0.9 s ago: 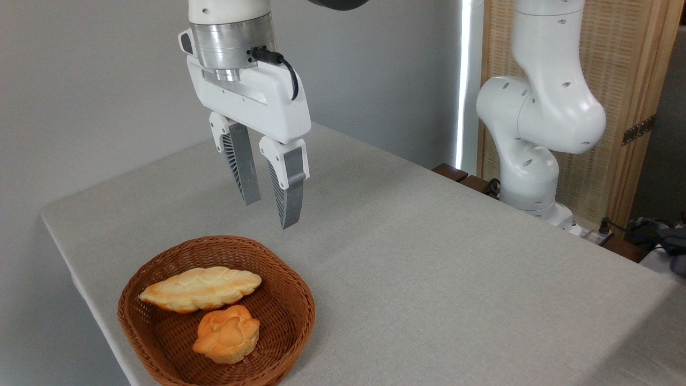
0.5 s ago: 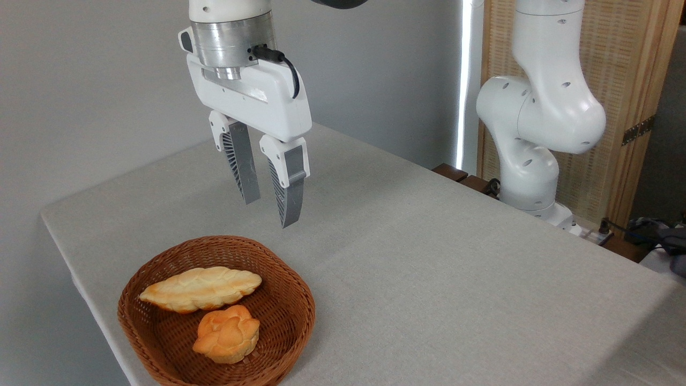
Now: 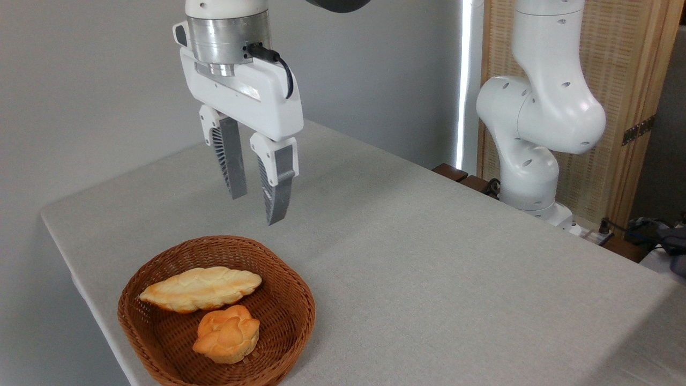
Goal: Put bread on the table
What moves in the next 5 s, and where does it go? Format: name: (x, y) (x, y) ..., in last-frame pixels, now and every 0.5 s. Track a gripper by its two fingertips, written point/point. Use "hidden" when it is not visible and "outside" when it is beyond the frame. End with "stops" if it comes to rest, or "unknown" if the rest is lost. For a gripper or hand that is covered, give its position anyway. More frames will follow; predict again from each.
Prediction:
round orange bread roll: (227, 335) (227, 335) (227, 335) (227, 335) (227, 335) (227, 335) (227, 335) (226, 336) (226, 337) (225, 307) (263, 237)
robot gripper: (239, 197)/(275, 223) (212, 226)/(246, 255) (212, 259)/(240, 292) (218, 282)/(243, 317) (218, 295)/(243, 331) (218, 309)/(242, 346) (219, 315)/(240, 346) (221, 319)/(238, 342) (222, 323)/(235, 338) (220, 293)/(233, 308) (258, 223)/(270, 237)

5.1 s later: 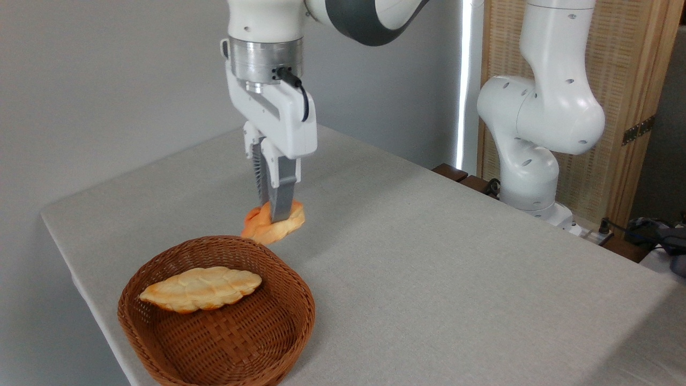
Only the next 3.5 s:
round orange bread roll: (272, 222) (288, 222) (301, 222) stops
robot gripper: (268, 208)/(280, 221) (285, 212)/(292, 223) (298, 214)/(302, 226) (297, 214)/(304, 233) (293, 212)/(301, 235) (272, 199)/(288, 223) (236, 175)/(265, 202) (232, 177)/(264, 200)

